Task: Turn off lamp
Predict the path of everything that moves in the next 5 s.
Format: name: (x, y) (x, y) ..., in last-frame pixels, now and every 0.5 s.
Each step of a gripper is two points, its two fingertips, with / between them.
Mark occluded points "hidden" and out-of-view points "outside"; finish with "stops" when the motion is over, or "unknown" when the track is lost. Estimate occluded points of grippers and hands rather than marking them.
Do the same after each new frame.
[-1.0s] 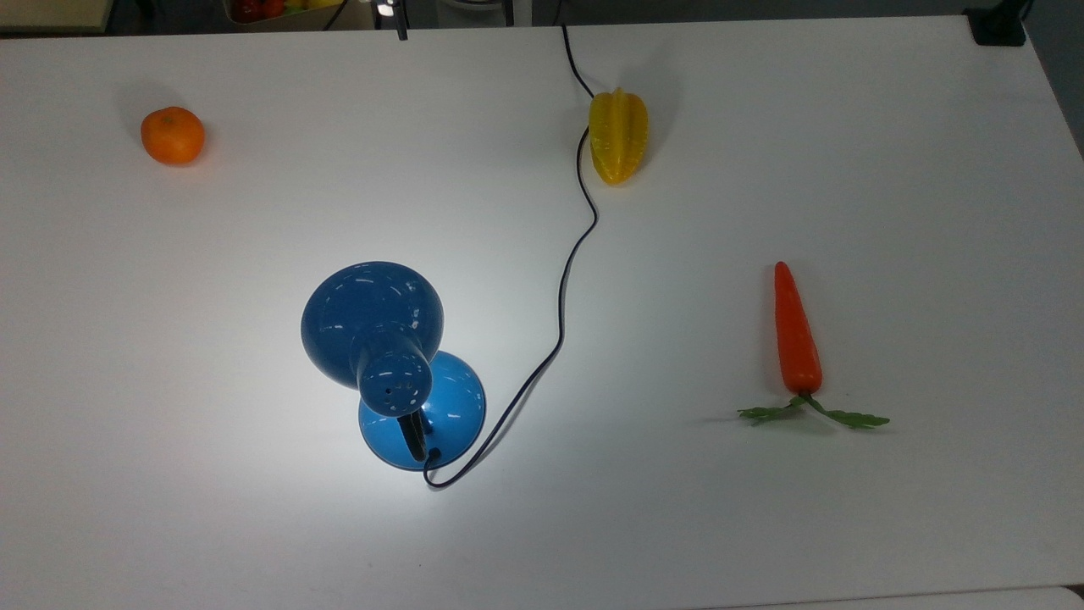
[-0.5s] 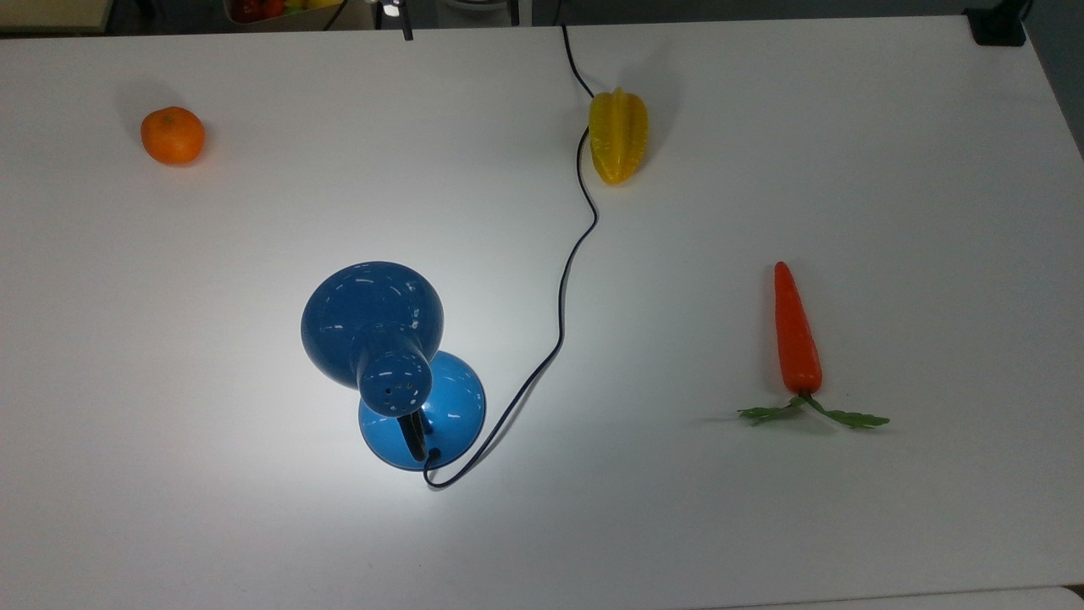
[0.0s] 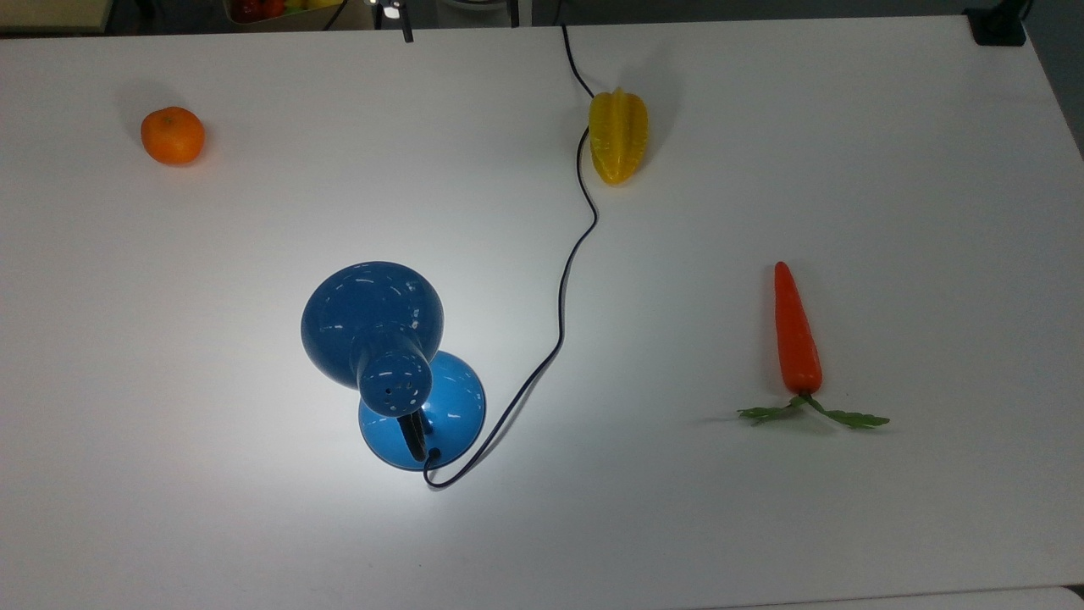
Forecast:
black two-finger robot gripper: (408, 39)/(515, 24) (427, 47)/(498, 36) (456, 49)/(474, 46) (463, 55)/(473, 55) (447, 88)/(456, 88) (435, 135)/(443, 135) (418, 203)/(426, 203) (399, 263)/(407, 263) (391, 302)/(399, 302) (394, 333)/(402, 333) (396, 350)/(404, 350)

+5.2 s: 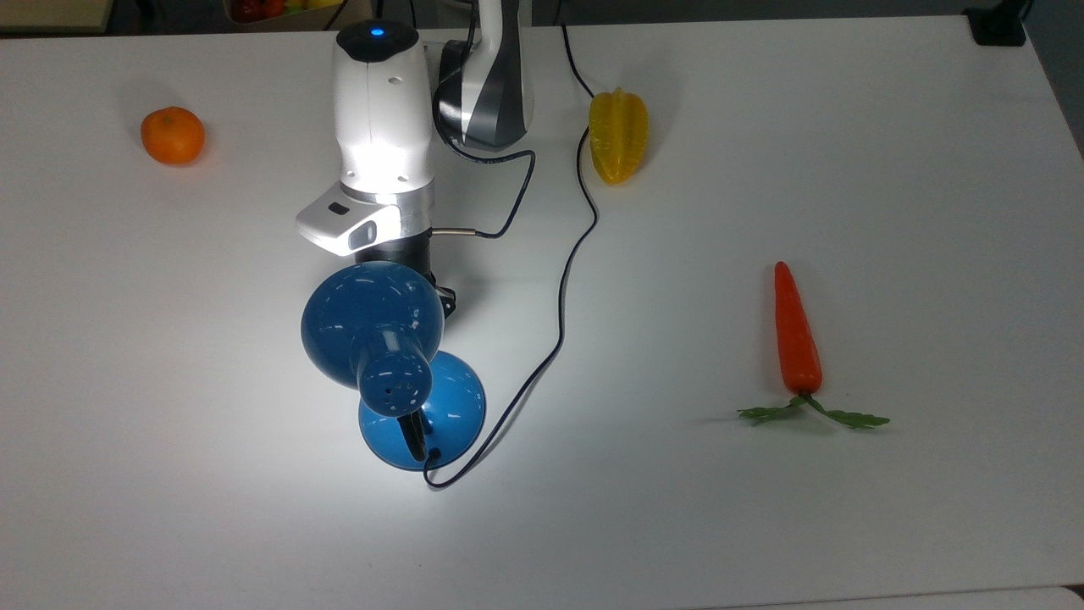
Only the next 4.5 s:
black two-finger robot gripper: (396, 354)/(405, 354) (396, 356)/(405, 356) (396, 357)/(405, 357) (397, 355)/(406, 355) (402, 330)/(411, 329) (407, 253)/(424, 250) (371, 132)/(428, 125) outside outside outside

